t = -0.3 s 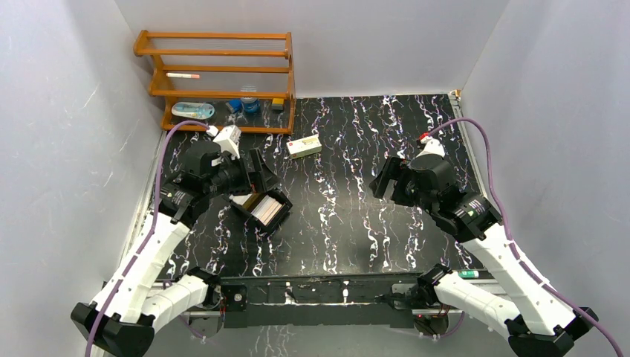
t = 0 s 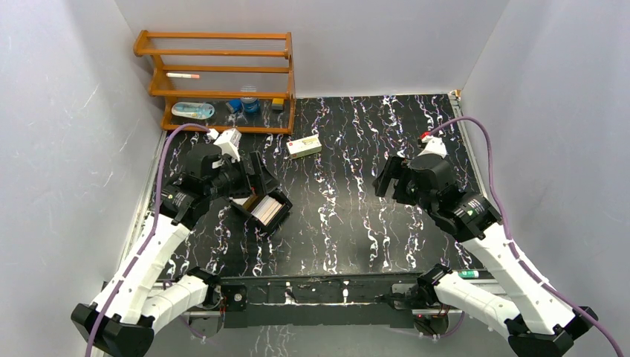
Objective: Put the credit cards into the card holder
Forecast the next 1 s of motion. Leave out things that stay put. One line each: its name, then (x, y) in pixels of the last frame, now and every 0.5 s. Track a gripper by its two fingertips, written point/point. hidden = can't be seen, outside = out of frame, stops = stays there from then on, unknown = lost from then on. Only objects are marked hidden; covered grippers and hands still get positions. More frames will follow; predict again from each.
robot's left gripper: (253, 185)/(279, 181) (253, 199)/(279, 196) (254, 209)/(280, 208)
robot's right gripper: (376, 182)/(404, 187) (383, 179)/(411, 183) (415, 180)/(424, 184)

